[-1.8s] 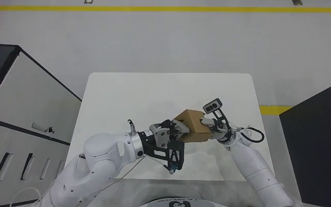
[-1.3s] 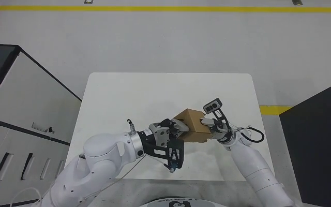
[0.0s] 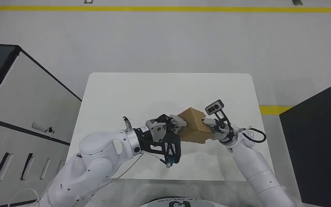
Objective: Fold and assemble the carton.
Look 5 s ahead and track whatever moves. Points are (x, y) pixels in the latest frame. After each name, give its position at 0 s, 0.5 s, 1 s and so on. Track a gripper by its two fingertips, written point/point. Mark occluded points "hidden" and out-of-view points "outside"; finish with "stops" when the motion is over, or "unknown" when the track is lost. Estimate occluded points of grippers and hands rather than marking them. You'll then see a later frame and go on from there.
brown cardboard carton: (195, 126) (199, 125) (202, 124) (203, 124) (203, 124) (194, 123) (199, 116) (199, 103) (194, 99) (188, 98) (184, 101)
robot's left gripper: (185, 120)/(185, 120) (173, 101)/(177, 121) (138, 82)/(155, 120) (116, 75)/(137, 115) (97, 80)/(117, 121) stops
robot's right gripper: (199, 123)/(199, 123) (205, 122)/(205, 122) (210, 121)/(210, 121) (210, 121)/(210, 121) (210, 121)/(210, 121) (191, 127)/(191, 127) (189, 124)/(189, 124) (189, 113)/(189, 112) (189, 107)/(190, 107) (184, 109)/(184, 109) (180, 112)/(180, 111)

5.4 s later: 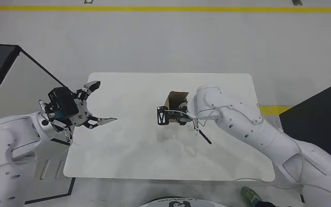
brown cardboard carton: (176, 108) (176, 111) (173, 113) stops
robot's left gripper: (97, 80)/(117, 121) (97, 80)/(117, 121) (97, 80)/(117, 121) (97, 80)/(117, 121) (97, 80)/(117, 121) (97, 80)/(117, 121) (97, 80)/(117, 121) (111, 93)/(126, 130) (118, 97)/(131, 129) (141, 125)/(141, 125) (155, 125)/(155, 125)
robot's right gripper: (175, 117)/(175, 117) (176, 121)/(176, 120) (173, 122)/(173, 121) (171, 128)/(172, 113) (172, 129)/(180, 100) (173, 126)/(183, 99) (184, 115)/(189, 104) (190, 115)/(192, 107) (194, 116)/(194, 110) (192, 115)/(192, 115) (190, 114)/(190, 114)

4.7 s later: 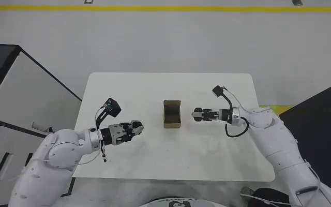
robot's left gripper: (144, 127)/(144, 127) (155, 125)/(155, 125) (161, 116)/(161, 115) (161, 113)/(161, 113) (162, 110)/(162, 110) (164, 112)/(164, 112) (166, 112)/(166, 112) stops
robot's right gripper: (192, 115)/(192, 115) (190, 114)/(190, 114) (186, 112)/(186, 113) (185, 112)/(185, 113) (184, 112)/(184, 112) (179, 111)/(179, 111) (175, 111)/(175, 111) (173, 110)/(173, 110) stops

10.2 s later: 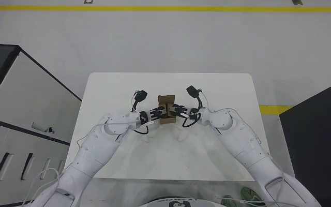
robot's left gripper: (167, 111)/(167, 111) (166, 106)/(166, 106) (164, 104)/(164, 104) (164, 106)/(164, 106) (164, 106)/(164, 106) (163, 107)/(163, 107) (163, 106)/(163, 106) (163, 107)/(163, 107) (161, 106)/(161, 106) stops
robot's right gripper: (170, 110)/(170, 110) (171, 107)/(171, 107) (170, 105)/(170, 105) (169, 106)/(170, 106) (169, 107)/(169, 107) (168, 107)/(168, 107) (168, 106)/(168, 106) (168, 105)/(169, 105) (175, 104)/(175, 104) (173, 108)/(173, 108) (173, 108)/(174, 108)

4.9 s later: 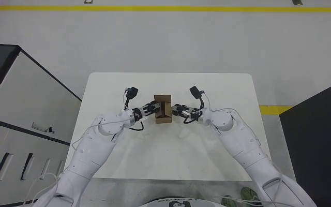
robot's left gripper: (160, 105)/(160, 105) (157, 107)/(159, 106) (148, 114)/(160, 108) (151, 121)/(163, 114) (156, 127)/(164, 119) (156, 120)/(163, 111) (153, 114)/(158, 103) (152, 112)/(157, 101) (150, 112)/(155, 103) (150, 112)/(150, 112) (154, 115)/(154, 115)
robot's right gripper: (172, 109)/(172, 109) (179, 101)/(180, 102) (182, 88)/(189, 100) (182, 81)/(187, 93) (172, 77)/(178, 88) (165, 82)/(171, 93) (166, 85)/(170, 98) (166, 89)/(169, 102) (169, 88)/(174, 99) stops

